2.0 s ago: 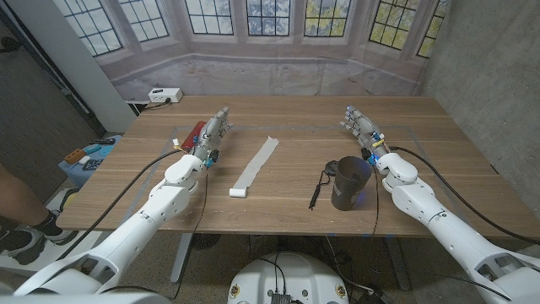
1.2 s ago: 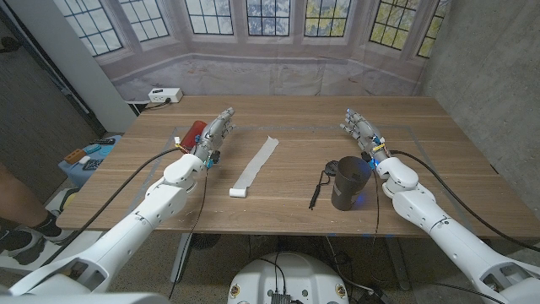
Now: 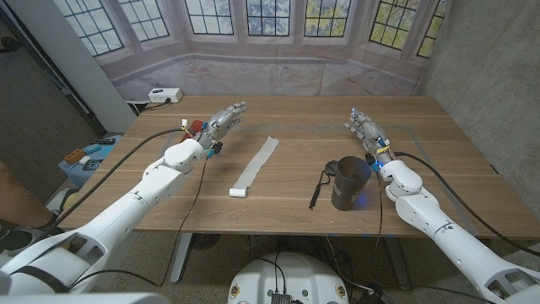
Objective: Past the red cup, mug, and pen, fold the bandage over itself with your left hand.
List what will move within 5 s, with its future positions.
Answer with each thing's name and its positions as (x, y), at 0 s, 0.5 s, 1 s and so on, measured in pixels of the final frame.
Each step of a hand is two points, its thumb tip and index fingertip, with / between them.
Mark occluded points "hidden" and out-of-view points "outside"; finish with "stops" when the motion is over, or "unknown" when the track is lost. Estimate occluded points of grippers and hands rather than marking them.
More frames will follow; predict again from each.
left hand: (241, 119)/(245, 103) (240, 117)/(245, 101) (245, 115)/(250, 103) (251, 114)/(256, 105) (254, 114)/(259, 106) (255, 115)/(261, 108) (257, 116)/(263, 109) (257, 119)/(265, 111) (255, 122)/(264, 114) stops

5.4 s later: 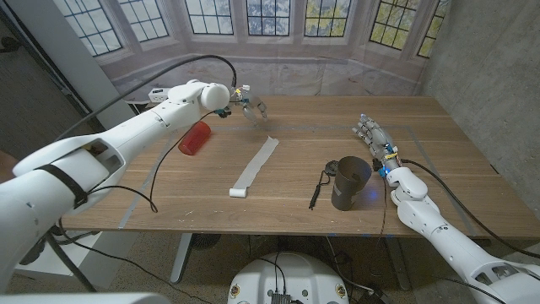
left hand: (256, 126)/(265, 120) (256, 127)/(265, 120) (257, 129)/(265, 120) (257, 130)/(265, 121) (260, 133)/(267, 122) (260, 135)/(266, 125) (261, 137)/(267, 127) (264, 138)/(268, 131) (265, 139)/(269, 133) stops

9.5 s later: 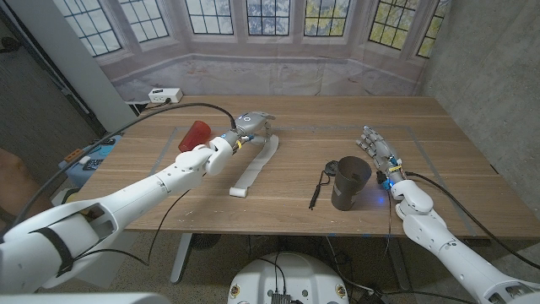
white bandage: (255, 165) (255, 165) (254, 166) (254, 166) (253, 167) (252, 168) (252, 169) (251, 171) stops
left hand: (265, 140)/(268, 139) (262, 142)/(265, 139) (260, 143)/(263, 140) (258, 144)/(261, 141) (256, 145)/(259, 142) (256, 147)/(258, 145) (254, 150)/(258, 147) (252, 153)/(256, 150) (250, 156)/(254, 153) (248, 158)/(251, 156) (246, 161)/(249, 158)
right hand: (356, 142)/(365, 127) (354, 139)/(363, 122) (353, 135)/(361, 119) (351, 131)/(359, 115) (350, 127)/(357, 111) (349, 127)/(356, 111) (348, 127)/(355, 111) stops

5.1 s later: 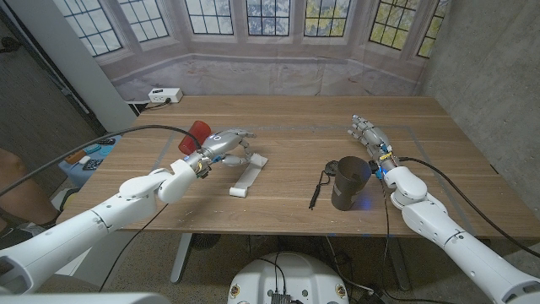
left hand: (246, 161)/(249, 159) (245, 163)/(248, 160) (246, 165)/(250, 162) (246, 167)/(250, 164) (243, 169)/(247, 166) (242, 170)/(246, 167) (241, 171)/(246, 168) (241, 172)/(245, 169) (239, 172)/(243, 170) (238, 173)/(242, 166) (237, 174)/(241, 157)
right hand: (348, 131)/(354, 116) (346, 131)/(353, 116) (346, 133)/(352, 117) (346, 133)/(352, 117) (343, 133)/(350, 118) (342, 134)/(348, 119) (341, 135)/(347, 120) (340, 134)/(346, 119) (338, 133)/(343, 117) stops

